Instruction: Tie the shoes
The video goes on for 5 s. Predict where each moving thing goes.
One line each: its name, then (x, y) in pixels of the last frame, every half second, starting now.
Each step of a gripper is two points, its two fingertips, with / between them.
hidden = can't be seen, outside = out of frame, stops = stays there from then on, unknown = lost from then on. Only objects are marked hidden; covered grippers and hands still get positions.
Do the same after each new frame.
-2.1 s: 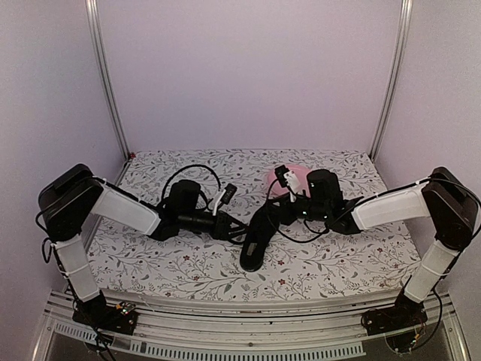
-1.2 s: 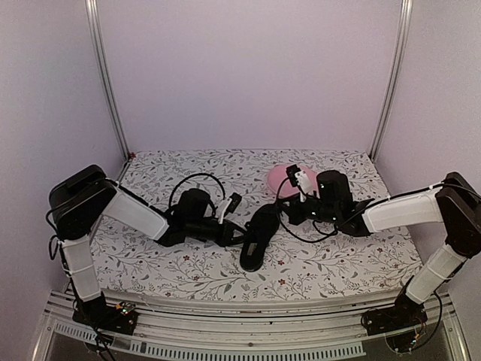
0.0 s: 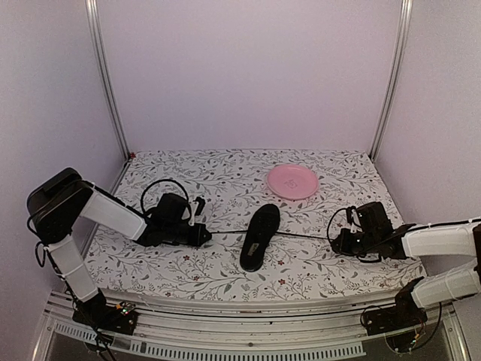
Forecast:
black shoelace: (272, 233) (274, 232) (268, 232) (262, 229) (254, 226) (248, 228) stops
robot's left gripper: (209, 236)/(209, 236) (218, 228)/(228, 234) (240, 232)/(246, 239) (240, 237)/(240, 237) (253, 227)/(253, 227) (252, 225)/(252, 225) (254, 222)/(255, 222) (255, 222)/(255, 222) (254, 223)/(255, 224) (232, 209)/(242, 213) (225, 206)/(238, 208)
robot's right gripper: (333, 243)/(334, 244) (331, 233)/(331, 233) (329, 232)/(330, 233) (329, 232)/(329, 232) (296, 181)/(297, 181) (252, 192)/(262, 191) (256, 215)/(260, 212) (255, 220)/(256, 217) (255, 220)/(255, 220) (260, 216)/(260, 216) (260, 215)/(261, 215)

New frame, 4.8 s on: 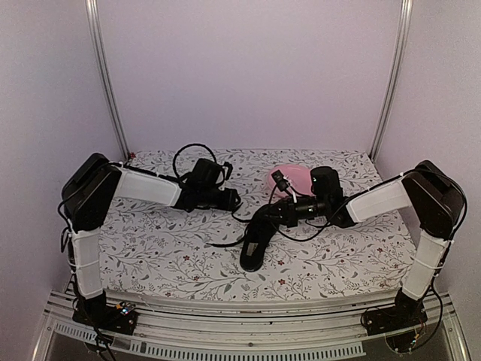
black shoelace: (245, 229) (245, 229) (244, 228) (246, 229) (251, 232) (254, 236) stops
robot's left gripper: (227, 199)/(239, 201) (230, 207)/(236, 209) (224, 212)/(225, 213) (238, 211)/(238, 211) (267, 233)/(268, 233) (262, 244)/(274, 246) (240, 211)/(252, 214) (255, 214)/(266, 218) (262, 215)/(263, 216) (258, 219)/(258, 219) (258, 218)/(258, 218)
robot's right gripper: (261, 216)/(261, 215) (260, 214)/(260, 214) (261, 213)/(261, 213) (262, 211)/(262, 210) (262, 209)/(262, 209) (262, 209)/(262, 209) (261, 210)/(261, 210) (261, 211)/(261, 210) (262, 210)/(263, 209) (265, 221)/(272, 217) (260, 248)/(266, 244)

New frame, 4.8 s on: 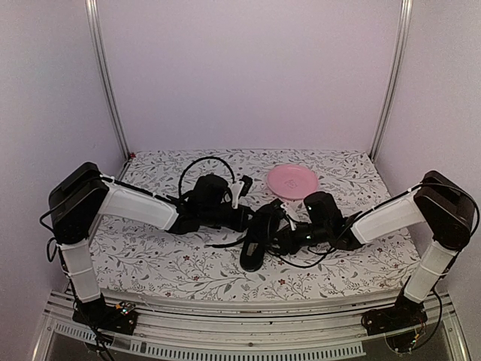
robot's left gripper: (258, 218)/(258, 218) (258, 217)/(258, 218) (257, 220)/(257, 220) (244, 231)/(251, 235) (238, 203)/(246, 203) (247, 225)/(254, 225) (251, 231)/(254, 230) (254, 228)/(254, 228) (255, 223)/(256, 223) stops
robot's right gripper: (262, 246)/(268, 241) (263, 245)/(263, 244) (270, 236)/(271, 236) (272, 240)/(273, 240) (272, 240)/(273, 240) (272, 241)/(272, 241) (272, 242)/(272, 242) (272, 230)/(273, 230) (266, 219)/(267, 219) (260, 229)/(261, 229) (258, 232)/(258, 232)

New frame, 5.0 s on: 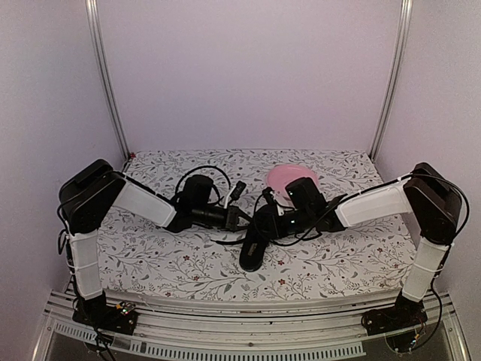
robot's left gripper: (256, 224)/(256, 224) (248, 219)/(252, 219) (244, 220)/(249, 219) (250, 224)/(253, 224) (253, 228)/(256, 227) (255, 226)/(257, 225) stops
robot's right gripper: (258, 232)/(258, 232) (258, 232)/(258, 232) (258, 232)/(258, 232) (258, 232)/(258, 232) (258, 232)/(258, 232) (257, 232)/(258, 232) (258, 232)/(258, 232) (259, 234)/(259, 234) (264, 231)/(267, 230) (259, 227)/(269, 223) (243, 222)/(253, 216)

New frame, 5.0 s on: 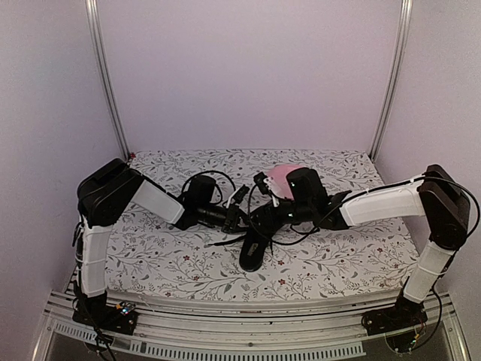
robot's left gripper: (258, 228)/(258, 228) (257, 228)/(257, 228) (252, 229)/(252, 229) (244, 224)/(245, 223) (256, 216)/(259, 214) (260, 223)/(264, 221) (260, 226)/(264, 225) (248, 215)/(254, 215) (247, 216)/(253, 215) (250, 221)/(254, 220) (255, 221)/(259, 220)
robot's right gripper: (243, 222)/(253, 216) (251, 217)/(252, 217) (271, 212)/(271, 212) (270, 214)/(271, 214) (271, 223)/(271, 223) (270, 225)/(270, 225) (269, 226)/(269, 226) (254, 214)/(254, 214) (253, 214)/(264, 209) (266, 231)/(276, 227) (266, 235)/(271, 233)

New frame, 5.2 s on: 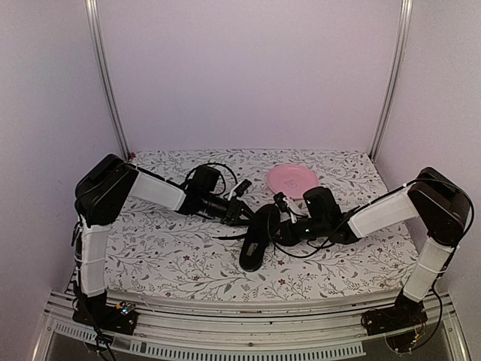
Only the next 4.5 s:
robot's right gripper: (266, 236)/(270, 235) (266, 235)/(267, 235) (263, 232)/(264, 232) (263, 233)/(264, 233) (262, 232)/(262, 232) (260, 231)/(261, 231) (261, 232)/(261, 232) (264, 231)/(272, 228) (257, 219)/(266, 215) (259, 221)/(259, 221)

